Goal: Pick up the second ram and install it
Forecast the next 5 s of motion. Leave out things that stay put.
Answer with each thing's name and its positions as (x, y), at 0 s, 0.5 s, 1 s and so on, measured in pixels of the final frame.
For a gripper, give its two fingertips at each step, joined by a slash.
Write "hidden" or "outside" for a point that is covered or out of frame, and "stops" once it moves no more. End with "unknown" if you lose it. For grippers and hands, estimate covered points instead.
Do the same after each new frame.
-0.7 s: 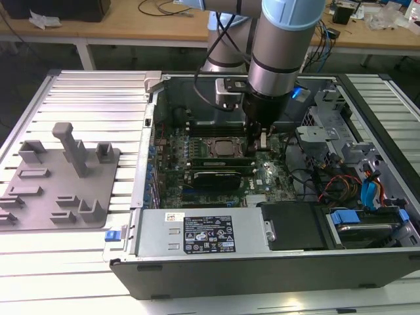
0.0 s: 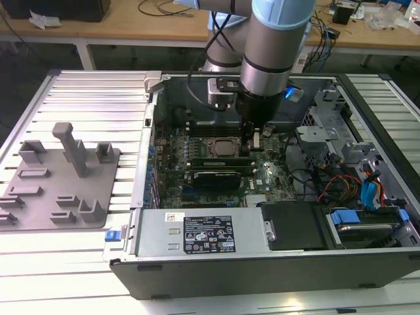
gripper: (242, 160)/(242, 160) (227, 161)/(227, 161) (214, 161)/(214, 161) (212, 162)/(212, 162) (210, 163)/(210, 163) (210, 165)/(210, 165) (209, 166)/(209, 166) (210, 162)/(210, 162) (211, 152)/(211, 152) (212, 151)/(212, 151) (228, 151)/(228, 151)

